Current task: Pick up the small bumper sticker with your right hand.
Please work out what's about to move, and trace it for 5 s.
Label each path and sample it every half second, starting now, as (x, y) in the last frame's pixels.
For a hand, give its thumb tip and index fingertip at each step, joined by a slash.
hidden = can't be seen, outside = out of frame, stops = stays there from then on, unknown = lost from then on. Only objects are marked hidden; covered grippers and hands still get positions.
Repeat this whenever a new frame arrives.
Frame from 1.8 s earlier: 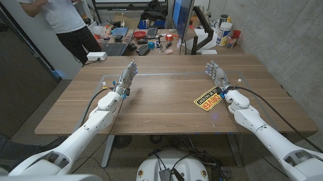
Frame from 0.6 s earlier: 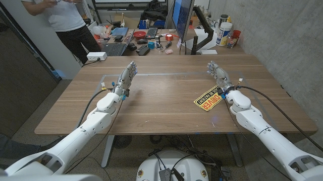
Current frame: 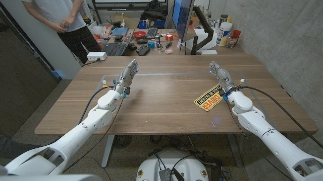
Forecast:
left robot hand: (132, 67)/(134, 59) (133, 67)/(135, 59) (134, 66)/(137, 58) (135, 65)/(138, 57) (135, 65)/(139, 57) (135, 64)/(138, 56) (135, 64)/(138, 56) stops
right robot hand: (216, 70)/(213, 62) (217, 70)/(213, 62) (218, 71)/(214, 63) (219, 72)/(214, 64) (219, 72)/(216, 65) (214, 71)/(215, 65) (210, 70)/(214, 66) (207, 72)/(212, 67) (206, 75)/(210, 68) (205, 78)/(210, 70) (203, 80)/(209, 71)
human hand on the left: (64, 27)/(66, 31) (57, 42)/(56, 47) (60, 41)/(59, 47) stops
human hand on the right: (64, 22)/(62, 27) (93, 30)/(96, 34) (90, 31)/(93, 36) (87, 33)/(90, 38) stops

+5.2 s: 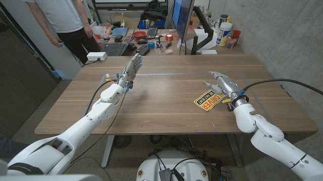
right robot hand: (203, 81)/(209, 72) (203, 84)/(209, 74) (203, 86)/(209, 75) (202, 87)/(209, 76) (203, 89)/(210, 78) (204, 91)/(211, 80) (204, 93)/(212, 82) (204, 95)/(213, 84) (204, 96)/(213, 85) (204, 98)/(212, 86) (204, 99)/(213, 88)

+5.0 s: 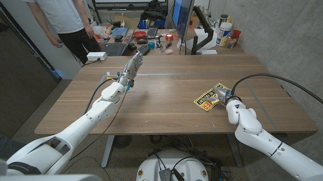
right robot hand: (204, 99)/(213, 88) (204, 100)/(212, 89) (204, 99)/(212, 89) (205, 99)/(211, 90) (206, 99)/(211, 90) (206, 99)/(211, 91) (207, 97)/(213, 90) (208, 96)/(214, 88) (209, 95)/(215, 87) (209, 92)/(216, 84) (209, 90)/(216, 81)

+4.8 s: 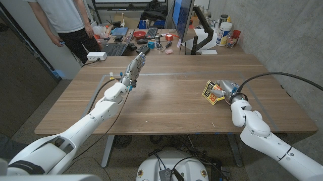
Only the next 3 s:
yellow bumper sticker: (215, 92) (215, 89) (215, 87) (216, 84) (216, 81) (217, 77) (218, 74)
right robot hand: (209, 91)/(216, 82) (210, 88)/(216, 79) (211, 86)/(216, 76) (211, 83)/(216, 74) (212, 80)/(216, 71) (213, 77)/(218, 67) (214, 74)/(218, 64)
human hand on the right: (87, 33)/(90, 38) (86, 33)/(89, 38) (85, 33)/(88, 38) (68, 25)/(70, 30) outside outside (74, 28)/(76, 33)

